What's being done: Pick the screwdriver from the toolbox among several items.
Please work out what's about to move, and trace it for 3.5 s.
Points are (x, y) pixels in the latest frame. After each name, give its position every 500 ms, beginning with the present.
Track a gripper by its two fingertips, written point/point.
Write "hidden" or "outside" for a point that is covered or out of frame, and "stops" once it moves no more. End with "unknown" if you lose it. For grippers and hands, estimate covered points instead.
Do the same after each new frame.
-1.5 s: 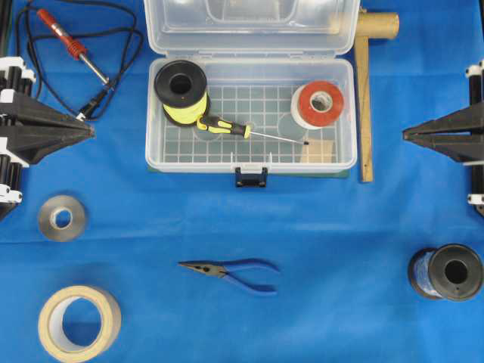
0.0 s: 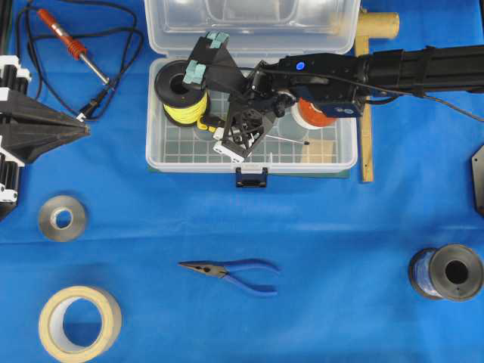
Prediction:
yellow and black screwdriver: (240, 129) (242, 131) (250, 136) (243, 211) (235, 235) (232, 243) stops
robot's left gripper: (80, 129)/(80, 134) (80, 129)/(79, 135) (80, 117)/(79, 122) (79, 116)/(79, 122) (79, 116)/(79, 121) (74, 115)/(73, 120) (67, 114)/(67, 119) (69, 118)/(69, 123)
robot's right gripper: (220, 142)/(240, 113) (228, 138)/(237, 124) (239, 129)/(249, 113) (226, 221)/(235, 203) (218, 247)/(225, 230) (219, 253)/(235, 214) (298, 213)/(310, 166) (417, 185)/(417, 136)

